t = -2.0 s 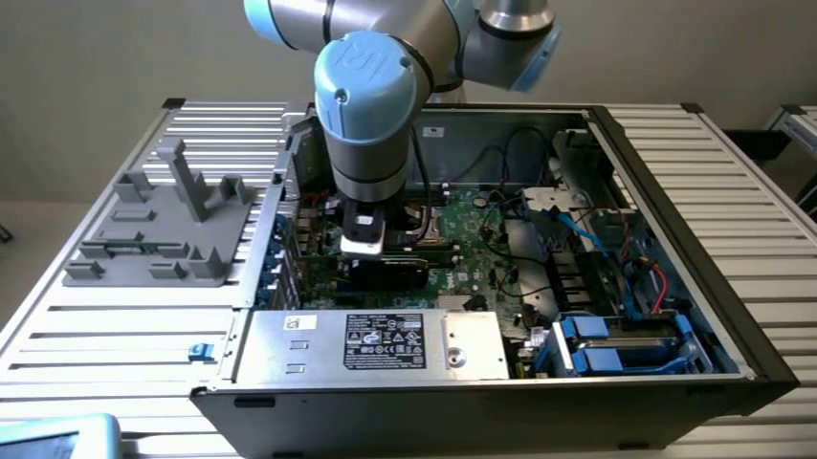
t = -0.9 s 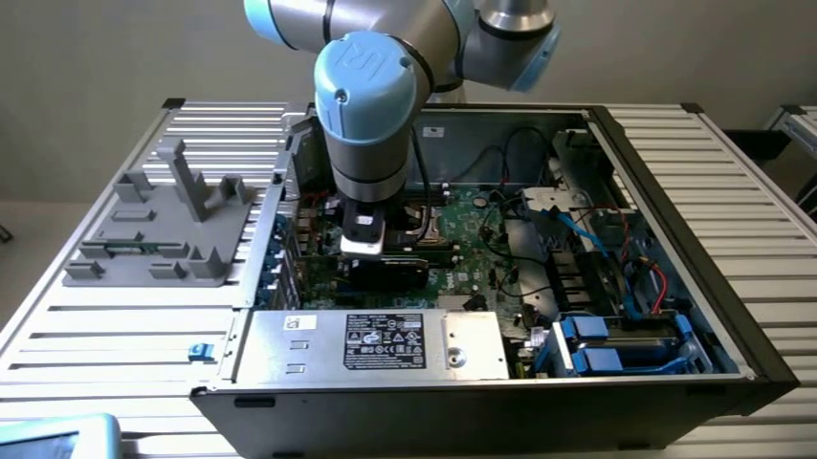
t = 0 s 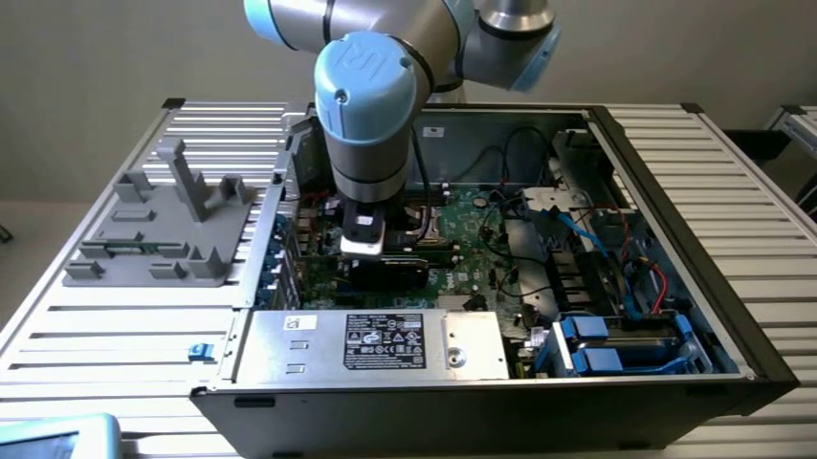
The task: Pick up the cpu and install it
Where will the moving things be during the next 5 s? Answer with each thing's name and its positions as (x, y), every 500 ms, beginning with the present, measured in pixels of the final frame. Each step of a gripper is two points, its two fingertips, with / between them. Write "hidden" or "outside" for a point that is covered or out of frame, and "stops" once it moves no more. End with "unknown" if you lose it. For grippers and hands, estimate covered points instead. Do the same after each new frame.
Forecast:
gripper: (375, 240)/(375, 241) (374, 241)/(374, 241) (372, 242)/(373, 242) (370, 240)/(371, 240) (368, 233)/(369, 233) (370, 223)/(371, 224) (374, 213)/(375, 213) (378, 202)/(378, 202) stops

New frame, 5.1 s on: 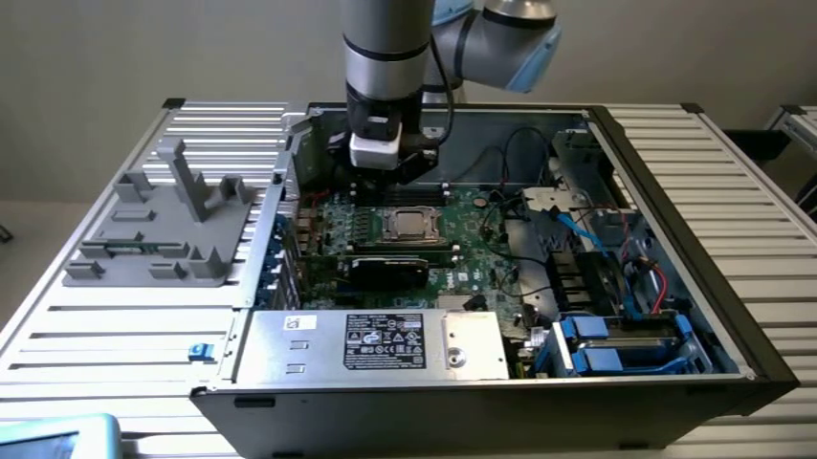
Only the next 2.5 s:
gripper: (382, 198)/(382, 198) (385, 199)/(385, 199) (389, 198)/(390, 198) (397, 194)/(397, 194) (404, 187)/(405, 187) (409, 183)/(410, 183)

